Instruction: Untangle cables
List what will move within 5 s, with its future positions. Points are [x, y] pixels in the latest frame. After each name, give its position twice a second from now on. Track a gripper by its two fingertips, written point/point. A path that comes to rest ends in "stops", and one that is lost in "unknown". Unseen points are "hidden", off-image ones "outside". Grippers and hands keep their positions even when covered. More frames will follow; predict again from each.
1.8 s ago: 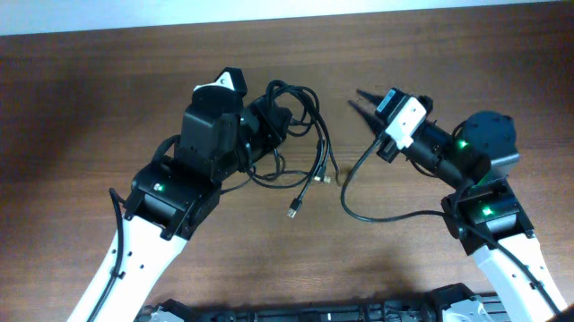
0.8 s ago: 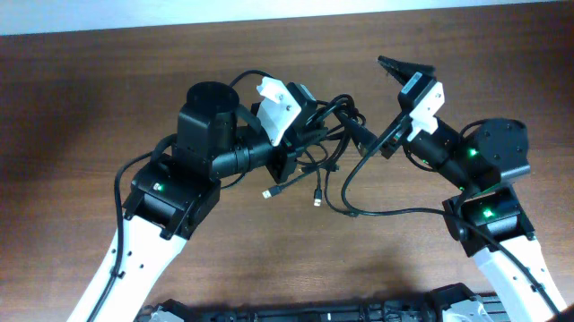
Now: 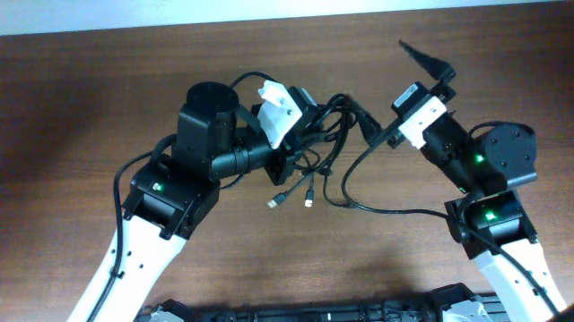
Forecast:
thick black cable: [322, 135] [321, 130] [321, 128] [321, 127] [326, 122] [330, 130] [330, 131] [339, 140] [331, 132] [315, 121] [304, 111]
black USB cable: [321, 143] [320, 139] [320, 136] [320, 135] [326, 131] [330, 138] [328, 134] [332, 140] [326, 133] [315, 128] [304, 118]
thin black cable: [328, 154] [328, 150] [328, 148] [327, 147] [334, 141] [337, 150] [335, 152] [339, 152] [334, 145] [323, 138] [314, 134]
robot's left gripper: [324, 132]/[324, 132] [322, 122]/[322, 122] [322, 121]/[322, 121] [321, 119]/[321, 119] [326, 114]/[326, 114] [333, 122]/[333, 122] [335, 118]/[336, 118] [350, 125]/[350, 125] [336, 115]/[336, 115] [318, 102]/[318, 102] [309, 96]/[309, 96]
robot's right gripper: [351, 92]/[399, 45] [352, 96]/[397, 53] [347, 100]/[389, 54] [341, 108]/[379, 60] [332, 134]/[350, 93] [347, 104]/[352, 96] [342, 115]/[350, 100] [343, 105]/[346, 101] [350, 89]/[350, 89] [347, 93]/[347, 92] [327, 124]/[357, 76]

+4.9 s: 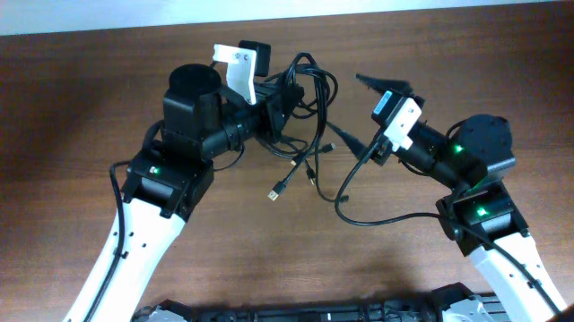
thick black cable: [300, 109] [321, 119] [327, 122] [328, 124] [329, 125] [322, 124] [310, 115] [307, 114] [319, 107] [371, 106] [352, 113]
black USB cable: [300, 116] [321, 125] [326, 128] [325, 129] [325, 130] [317, 130] [304, 123] [299, 122] [313, 114] [373, 115] [354, 123]
thin black cable: [310, 132] [327, 142] [332, 145] [332, 144] [332, 143] [328, 140] [320, 134] [319, 133] [325, 132] [361, 136] [348, 143]
robot's left gripper: [301, 90]/[301, 90] [333, 109]/[333, 109] [333, 109]/[333, 109] [334, 114]/[334, 114] [334, 114]/[334, 114] [325, 103]/[329, 106] [326, 105]/[326, 106] [327, 114]/[327, 115] [331, 113]/[332, 121] [306, 112]/[330, 173] [324, 113]/[345, 162]
robot's right gripper: [329, 120]/[355, 80] [334, 118]/[344, 97] [332, 122]/[349, 88] [339, 117]/[352, 92] [354, 94]/[354, 94] [405, 70]/[405, 70] [381, 86]/[381, 86] [340, 123]/[358, 93] [345, 113]/[345, 113] [372, 86]/[372, 86] [360, 94]/[361, 94]

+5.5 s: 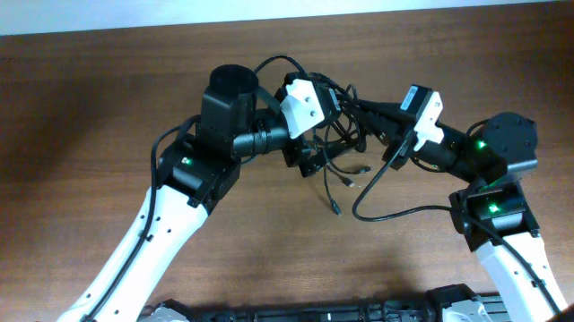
thick black cable: [341, 123] [338, 134] [321, 115] [329, 115] [316, 104] [325, 108] [335, 112] [329, 107] [332, 105] [344, 112] [359, 121]
black USB cable: [339, 136] [337, 144] [322, 123] [328, 122] [314, 111] [325, 117] [334, 121] [328, 116] [329, 113] [335, 118] [352, 128]
thin black cable: [339, 150] [337, 160] [330, 142] [338, 138] [327, 125] [337, 133] [344, 138] [337, 131] [339, 131] [350, 131] [362, 139]
robot's left gripper: [334, 92]/[354, 146] [342, 117]/[343, 118] [309, 93]/[310, 94] [328, 99]/[328, 100] [287, 77]/[288, 77] [306, 90]/[306, 91] [326, 97]/[327, 97] [323, 94]/[323, 94] [322, 92]/[323, 92] [329, 106]/[330, 107] [349, 128]/[349, 128]
robot's right gripper: [352, 105]/[352, 105] [348, 114]/[350, 109] [345, 127]/[380, 86] [365, 105]/[366, 105] [388, 112]/[388, 111] [341, 130]/[373, 85] [347, 124]/[364, 98] [356, 109]/[357, 108] [358, 110]/[358, 110] [379, 98]/[379, 98] [394, 80]/[426, 77]

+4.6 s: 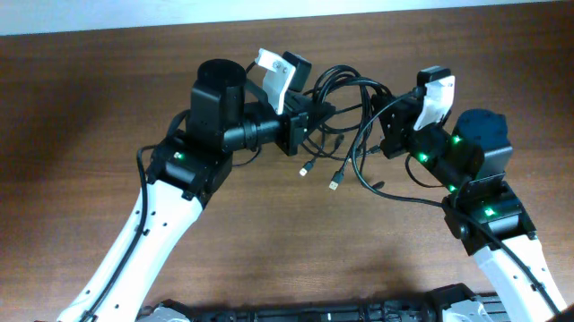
thick black cable: [346, 114] [362, 123] [357, 124] [334, 111] [329, 104] [304, 121] [278, 139] [278, 141] [278, 143] [284, 155] [285, 157]
black USB cable: [337, 119] [355, 131] [351, 132] [327, 117] [322, 111] [302, 129] [280, 147] [277, 149] [273, 150] [264, 170] [262, 175]
thin black cable: [352, 131] [365, 141] [360, 144] [342, 131] [341, 122] [323, 136] [301, 151] [294, 152] [288, 154] [288, 172] [289, 177]
robot's left gripper: [332, 109]/[332, 110] [349, 129]/[349, 130] [326, 136]/[326, 136] [262, 121]/[262, 122] [239, 121]/[240, 122] [250, 125]/[251, 126] [250, 111]/[250, 111] [233, 55]/[234, 55] [228, 52]/[256, 74] [204, 98]/[251, 112] [151, 121]/[203, 126]
robot's right gripper: [380, 96]/[381, 95] [392, 76]/[433, 72] [412, 70]/[464, 75] [420, 85]/[470, 92] [430, 84]/[480, 93] [398, 79]/[435, 77] [371, 117]/[406, 93] [363, 128]/[391, 98] [363, 129]/[391, 99] [362, 132]/[390, 103] [302, 176]/[323, 150]

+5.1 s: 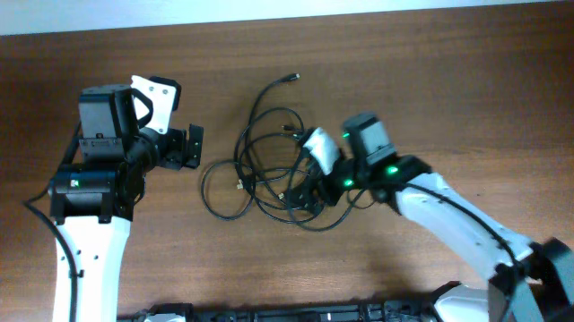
thin black cable: [289, 177] [289, 177] [289, 177] [287, 178] [286, 176] [285, 175] [285, 175] [285, 175] [295, 181] [308, 189] [316, 193]
robot's right gripper: [287, 196]/[307, 167] [280, 228]/[296, 195] [266, 232]/[276, 197] [256, 226]/[260, 210] [265, 206]/[270, 193] [260, 208]/[269, 187] [253, 209]/[261, 189] [251, 208]/[257, 192] [258, 195]/[258, 195] [340, 94]/[340, 94] [347, 108]/[375, 83]

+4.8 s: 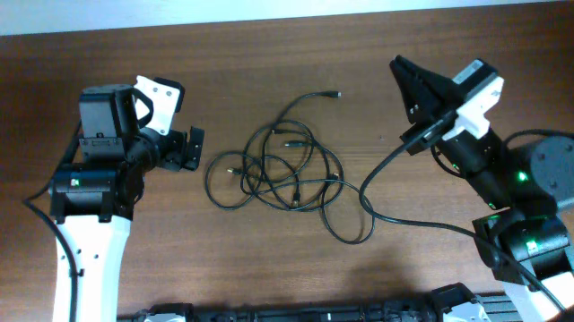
black USB cable: [260, 170] [260, 170] [260, 170] [261, 160] [264, 143] [266, 148] stops
thin black cable: [316, 193] [316, 193] [316, 195] [307, 167] [292, 111] [378, 89] hidden hidden hidden [556, 166] [556, 166]
robot's right gripper: [391, 63]/[391, 63] [328, 171]/[347, 135] [297, 215]/[299, 187] [295, 188]/[295, 188] [285, 47]/[285, 47] [367, 15]/[367, 15] [561, 24]/[561, 24] outside outside outside [471, 102]/[503, 125]

